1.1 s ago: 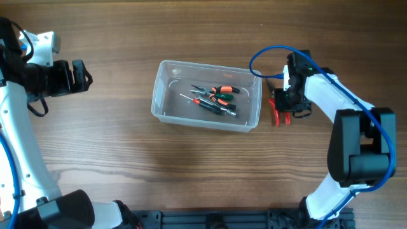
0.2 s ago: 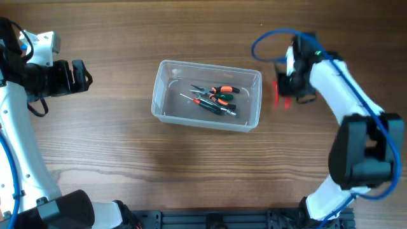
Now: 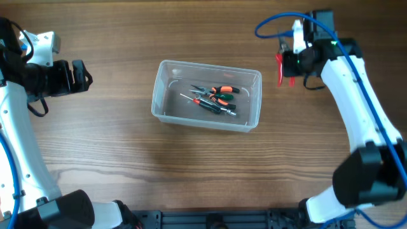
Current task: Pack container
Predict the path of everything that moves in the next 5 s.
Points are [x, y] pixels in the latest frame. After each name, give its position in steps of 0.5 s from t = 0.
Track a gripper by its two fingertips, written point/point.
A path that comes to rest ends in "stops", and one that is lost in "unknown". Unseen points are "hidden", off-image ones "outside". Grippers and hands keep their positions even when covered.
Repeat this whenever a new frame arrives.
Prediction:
red-handled snips: [284, 61] [213, 93] [203, 107] stops
robot's left gripper: [56, 86]/[92, 80] [56, 87]/[92, 80] [56, 87]/[92, 80] [72, 47]/[110, 47] [73, 16]/[113, 19] [72, 94]/[113, 94] [84, 114]/[122, 113] [88, 122]/[124, 122] stops
robot's right gripper: [288, 65]/[291, 65] [212, 91]/[213, 88] [210, 112]/[216, 95] [259, 21]/[293, 5] [310, 6]/outside [305, 71]/[343, 67] [298, 98]/[336, 92] [292, 106]/[325, 99] [307, 103]/[350, 99] [300, 112]/[335, 114] [287, 118]/[322, 114]

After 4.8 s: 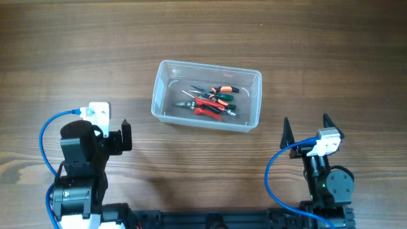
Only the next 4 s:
robot's left gripper: [88, 122]/[124, 122] [88, 122]/[124, 122] [88, 122]/[124, 122] [90, 133]/[131, 137] [94, 118]/[130, 117] [100, 124]/[132, 119] stops

